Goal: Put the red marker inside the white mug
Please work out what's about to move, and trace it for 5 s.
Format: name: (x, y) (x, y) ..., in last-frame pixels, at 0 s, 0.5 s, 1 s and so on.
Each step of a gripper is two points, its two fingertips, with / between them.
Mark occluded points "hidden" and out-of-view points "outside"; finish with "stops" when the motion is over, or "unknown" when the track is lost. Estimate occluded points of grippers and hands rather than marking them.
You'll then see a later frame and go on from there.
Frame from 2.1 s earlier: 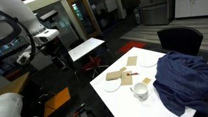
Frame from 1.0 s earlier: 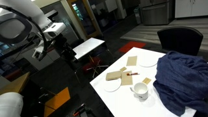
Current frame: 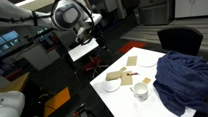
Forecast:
gripper: (107, 49)/(105, 43) (115, 53)/(113, 47) (120, 58)/(119, 51) (124, 63)/(122, 56) (124, 64)/(122, 57) (126, 68)/(125, 61) (130, 71)/(129, 64) (131, 72)/(130, 66) (133, 75)/(132, 69) (134, 76)/(133, 70) (135, 75)/(134, 71)

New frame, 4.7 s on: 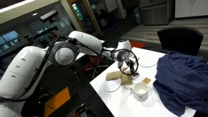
red marker: (133, 74) (133, 74) (133, 72) (130, 65) (125, 64) (120, 63) (115, 62) (119, 62) (123, 63) (126, 66) (130, 70)
gripper: (134, 76)/(134, 70) (135, 75)/(135, 72) (135, 73)/(135, 72) (133, 65)/(132, 64) (126, 62)/(126, 61) (120, 61)/(119, 60) (117, 62)/(116, 61) (121, 62)/(120, 61) (124, 61)/(124, 61) (127, 66)/(128, 65) (129, 70)/(131, 69)

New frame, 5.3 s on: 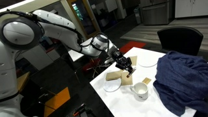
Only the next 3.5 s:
red marker: (131, 73) (134, 78) (137, 83) (140, 86) (142, 88) (143, 90) stops
gripper: (131, 72)/(133, 71) (134, 75)/(136, 74) (137, 82)/(139, 81) (140, 86)/(142, 84) (139, 86)/(143, 83) (135, 87)/(144, 81) (134, 79)/(144, 73) (129, 66)/(139, 58)

